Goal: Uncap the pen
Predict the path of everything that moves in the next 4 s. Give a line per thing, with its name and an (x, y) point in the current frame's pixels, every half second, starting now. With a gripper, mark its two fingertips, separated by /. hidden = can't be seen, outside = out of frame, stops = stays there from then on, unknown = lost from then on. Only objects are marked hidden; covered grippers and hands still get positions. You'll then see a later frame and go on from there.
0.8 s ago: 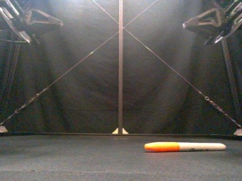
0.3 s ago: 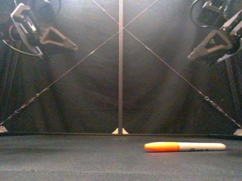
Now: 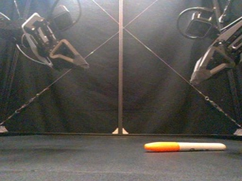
white marker pen body: (190, 147) (190, 147) (171, 131) (151, 116) (137, 104) (131, 98) (131, 99) (126, 91) (138, 94)
orange pen cap: (162, 147) (162, 147) (144, 131) (127, 114) (114, 101) (109, 95) (109, 96) (103, 90) (87, 92)
robot's left gripper: (77, 60)/(77, 60) (88, 80)/(82, 69) (88, 81)/(82, 68) (98, 78)/(96, 65) (98, 86)/(97, 75) (99, 93)/(99, 84) (100, 92)/(100, 87) (94, 90)/(94, 85) (80, 89)/(78, 84)
robot's right gripper: (192, 75)/(192, 75) (205, 109)/(187, 116) (208, 131)/(191, 133) (172, 110)/(169, 111) (144, 94)/(143, 95) (141, 90)/(140, 91) (141, 91)/(140, 92) (142, 88)/(140, 89) (147, 86)/(146, 88)

